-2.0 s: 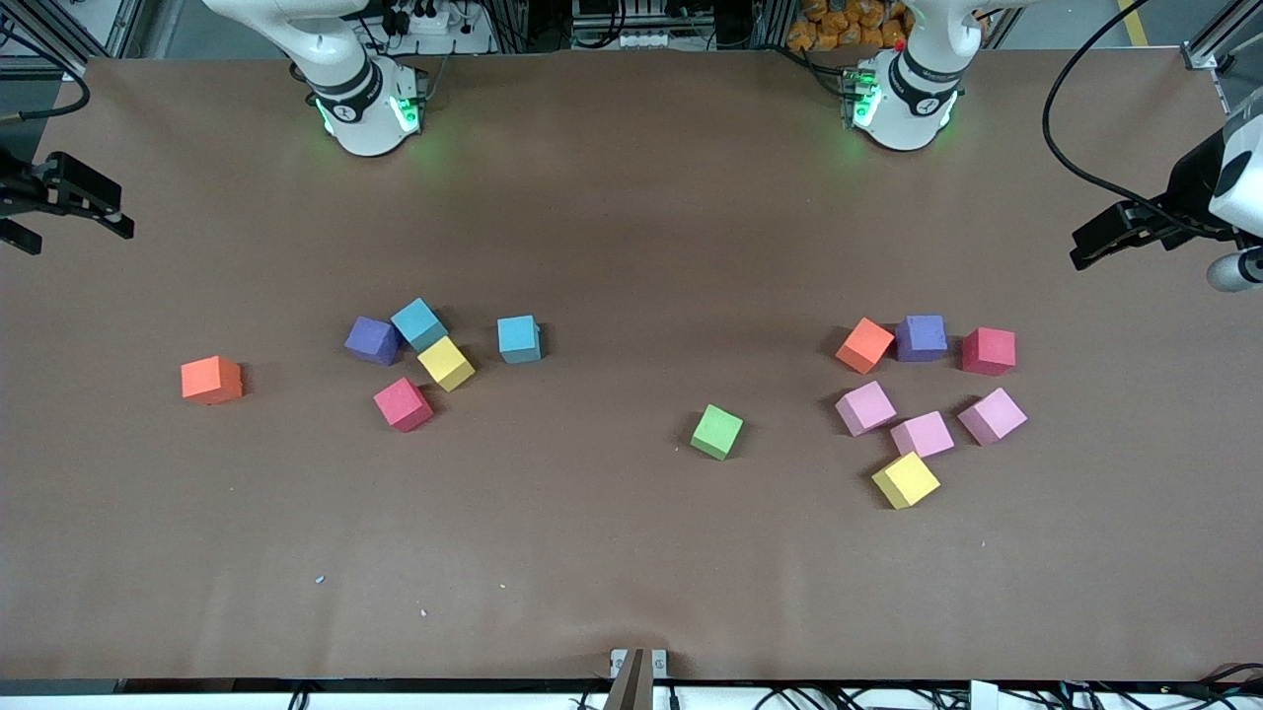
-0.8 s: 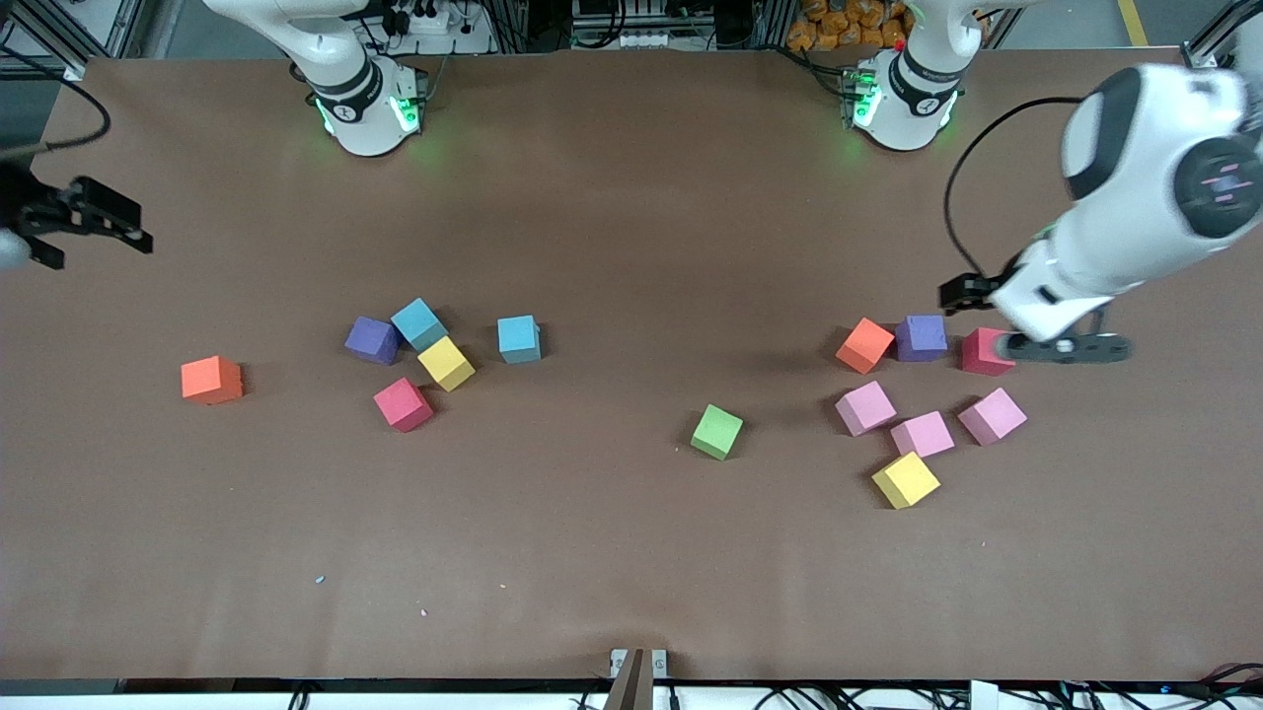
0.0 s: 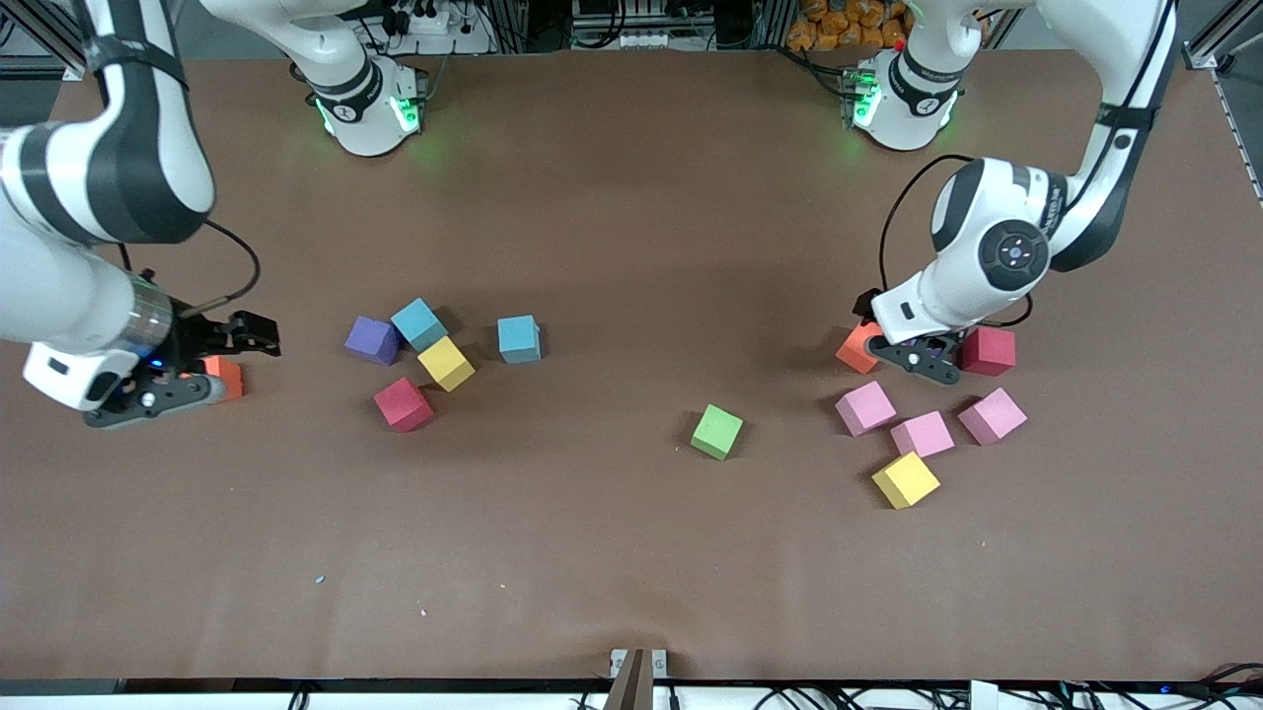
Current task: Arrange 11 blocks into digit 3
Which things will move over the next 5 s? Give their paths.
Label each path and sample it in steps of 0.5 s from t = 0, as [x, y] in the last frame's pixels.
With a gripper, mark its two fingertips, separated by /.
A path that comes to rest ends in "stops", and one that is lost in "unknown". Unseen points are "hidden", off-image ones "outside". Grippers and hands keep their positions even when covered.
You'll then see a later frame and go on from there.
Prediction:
orange cube: [864, 347] [862, 351] hidden hidden hidden [661, 268] [655, 262] [649, 253] stops
light blue cube: [418, 323] [418, 323] [418, 323] [418, 323] [418, 323] hidden hidden hidden hidden [426, 323] [457, 305]
robot's left gripper: [867, 323]/[919, 344] [856, 329]/[905, 352] [849, 337]/[894, 361] [832, 339]/[863, 350] [731, 309]/[761, 312] [640, 269]/[669, 270] [632, 262]/[660, 261] [629, 253]/[657, 253] [625, 257]/[672, 255] [646, 285]/[698, 278] [774, 360]/[824, 337]
robot's right gripper: [204, 368]/[272, 349] [260, 395]/[320, 377] [343, 388]/[396, 363] [370, 381]/[414, 348] [388, 369]/[426, 332] [408, 357]/[443, 318] [407, 354]/[440, 314] [405, 345]/[437, 306] [404, 335]/[434, 301] [409, 328]/[427, 303] [446, 317]/[456, 289]

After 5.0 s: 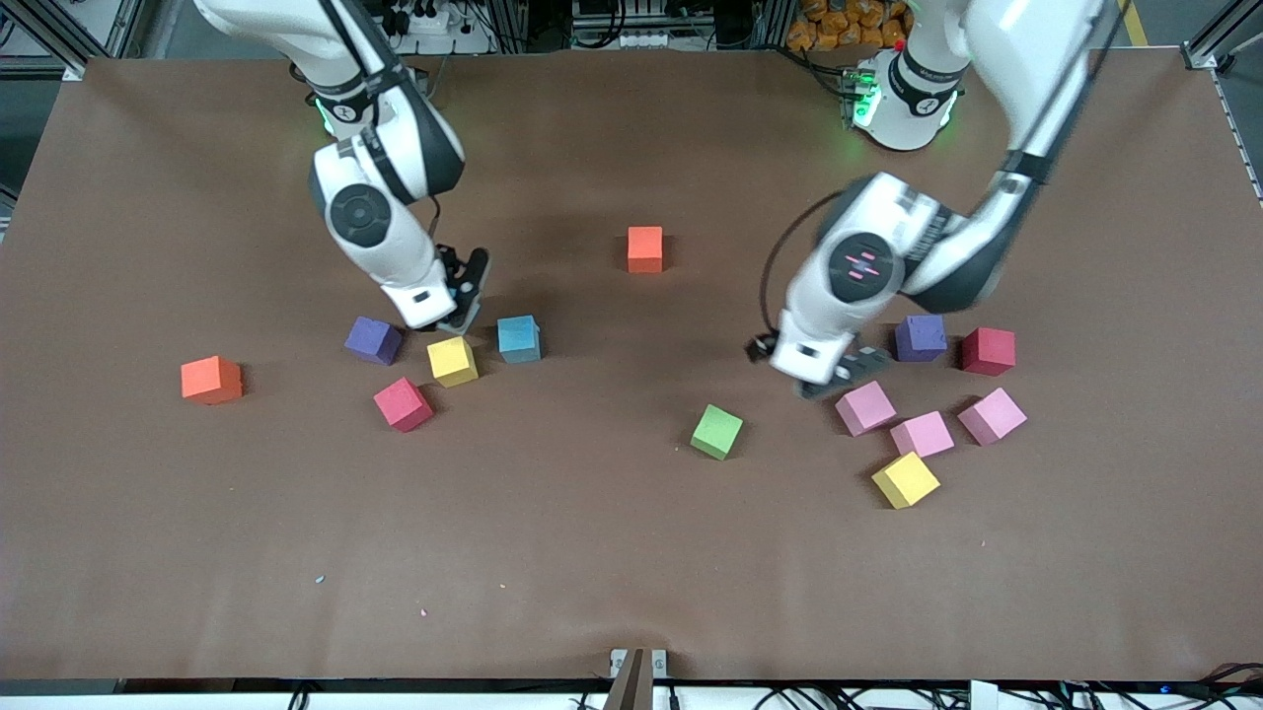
light blue cube: [452, 308] [522, 276] [574, 262] [597, 261] [604, 257] [609, 253] stops
pink cube: [864, 408] [864, 408] [864, 408] [864, 408] [865, 407] [866, 406] [862, 381] [822, 352] [780, 335] [748, 306] [716, 278]
robot's left gripper: [764, 355]/[814, 332] [861, 400]/[912, 374] [867, 421]/[915, 397] [856, 427]/[904, 404] [852, 427]/[898, 404] [856, 420]/[887, 405] [855, 398]/[881, 378] [823, 367]/[839, 340] [782, 355]/[785, 325] [724, 320]/[725, 292] [719, 289]/[719, 262]
robot's right gripper: [441, 319]/[451, 292] [515, 283]/[518, 253] [570, 272]/[571, 244] [595, 271]/[596, 245] [605, 265]/[605, 239] [608, 262]/[608, 236] [611, 264]/[611, 234] [614, 261]/[613, 215] [583, 259]/[599, 213] [512, 314]/[558, 286] [487, 339]/[541, 330]

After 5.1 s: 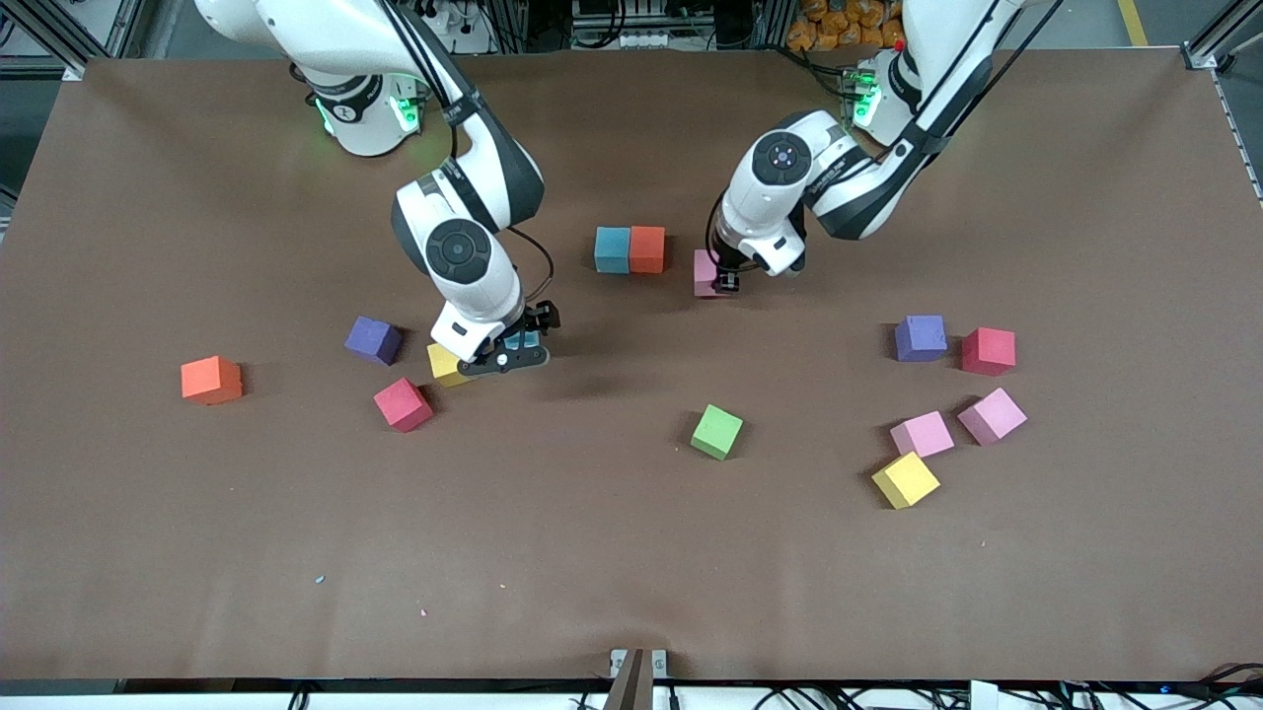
light blue cube: [519, 337] [519, 337] [519, 337] [525, 337] [568, 305] [599, 284] [601, 282] stops
pink cube: [712, 274] [700, 260] [694, 256] [690, 252] stops
robot's left gripper: [717, 287]/[717, 260] [705, 274]/[705, 248] [700, 270]/[700, 244] [695, 266]/[695, 241] [693, 268]/[692, 242] [687, 267]/[686, 241] [687, 267]/[686, 242] [693, 283]/[692, 239] [691, 285]/[691, 241] [690, 284]/[690, 239] [698, 301]/[695, 255]
robot's right gripper: [488, 340]/[541, 331] [497, 345]/[548, 337] [497, 347]/[546, 339] [507, 348]/[537, 343] [549, 325]/[579, 324] [590, 286]/[619, 287] stops

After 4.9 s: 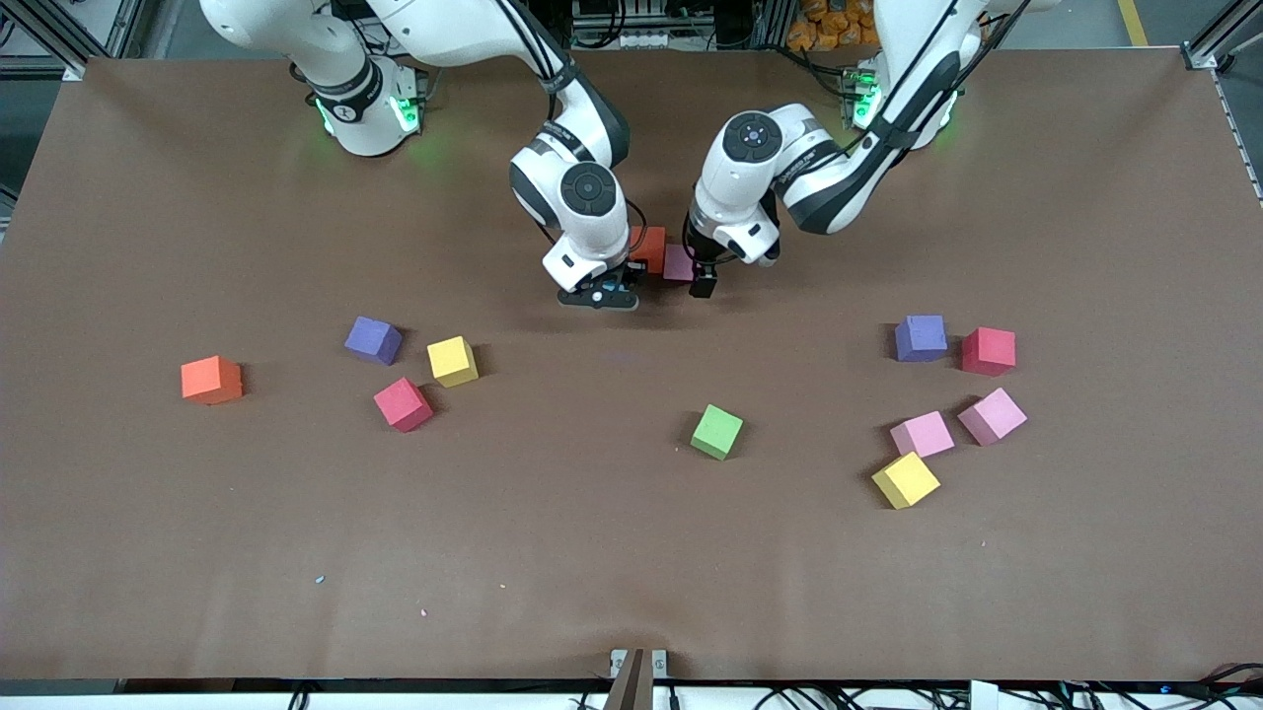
yellow cube: [452, 361] [452, 361] [452, 361] [452, 361] [452, 361] [452, 361] [452, 362] [452, 363] [485, 362] [557, 339] [594, 330]
robot's left gripper: [695, 293]/[692, 248] [705, 312]/[701, 265] [719, 329]/[719, 281] [784, 375]/[793, 324] [852, 427]/[870, 376] [898, 470]/[929, 427] [915, 495]/[953, 458] [909, 503]/[948, 468] [903, 505]/[941, 470] [894, 503]/[933, 469] [889, 497]/[911, 474]
robot's right gripper: [594, 286]/[622, 287] [586, 284]/[630, 287] [594, 285]/[643, 286] [556, 290]/[609, 288] [457, 351]/[512, 349] [418, 375]/[471, 361] [424, 377]/[474, 360] [434, 377]/[472, 364] [469, 373]/[500, 365] [548, 345]/[579, 340] [578, 338]/[606, 335]

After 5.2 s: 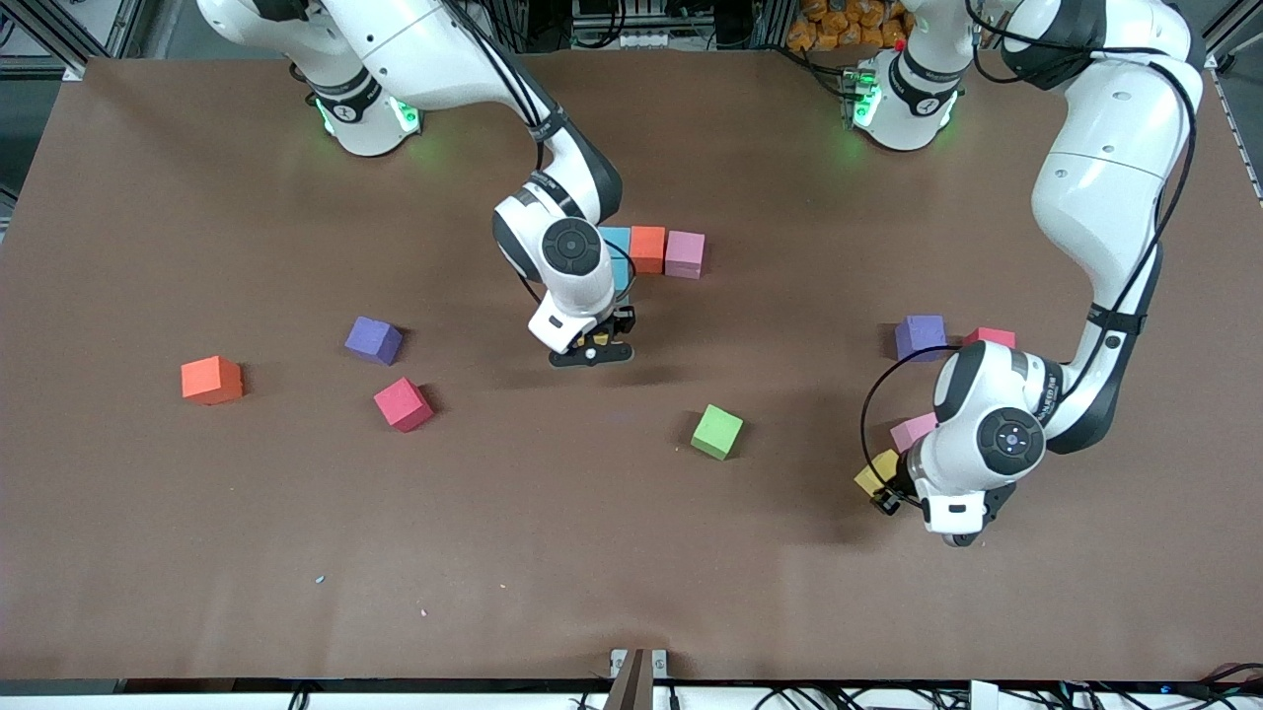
yellow cube: [884, 477] [856, 477] [829, 467] [816, 443] [810, 435] [823, 429] [834, 421] [805, 403] [777, 386] [734, 353] [692, 320]
robot's left gripper: [881, 497]/[901, 473] [856, 498]/[872, 472] [829, 493]/[839, 464] [821, 463]/[831, 432] [816, 456]/[825, 423] [833, 453]/[841, 419] [846, 445]/[852, 410] [826, 423]/[830, 388] [794, 403]/[790, 369] [744, 360]/[738, 327] [702, 334]/[696, 304]
robot's right gripper: [580, 340]/[608, 337] [587, 339]/[615, 337] [592, 332]/[620, 331] [598, 322]/[625, 321] [598, 322]/[625, 321] [597, 322]/[625, 321] [597, 322]/[624, 322] [588, 322]/[632, 321] [577, 330]/[629, 327] [486, 371]/[540, 363] [421, 400]/[475, 383]

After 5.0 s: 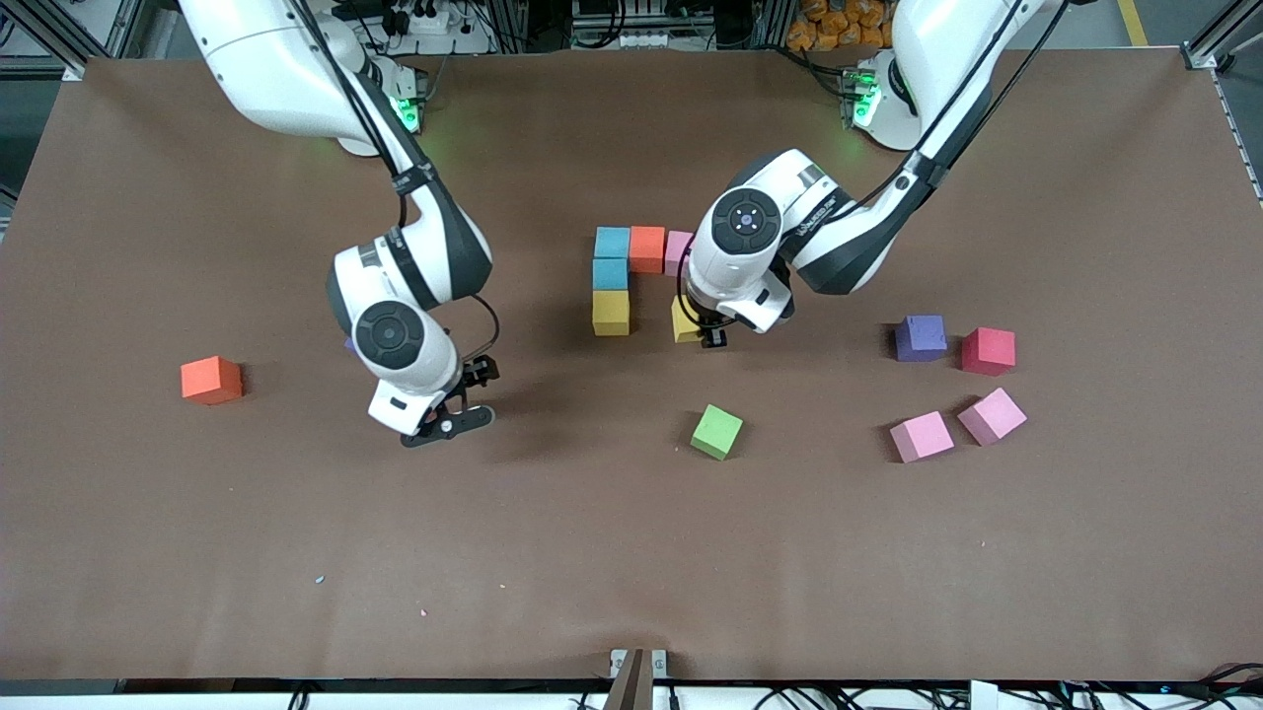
yellow cube: [693, 319] [679, 321] [669, 324] [660, 327] [655, 324] [652, 318] stops
red cube: hidden [403, 404] [403, 404] [403, 404] [421, 399] [466, 387] [494, 379] stops
robot's left gripper: [703, 334]/[698, 303] [688, 336]/[683, 307] [682, 342]/[678, 315] [665, 342]/[662, 315] [661, 338]/[659, 310] [658, 332]/[656, 305] [656, 329]/[654, 302] [657, 329]/[655, 302] [655, 327]/[653, 301] [652, 328]/[650, 300] [655, 341]/[650, 294]
robot's right gripper: [424, 399]/[478, 382] [375, 422]/[426, 396] [375, 423]/[422, 396] [380, 423]/[424, 396] [405, 418]/[434, 399] [453, 406]/[483, 388] [479, 395]/[511, 381] [479, 387]/[511, 374] stops

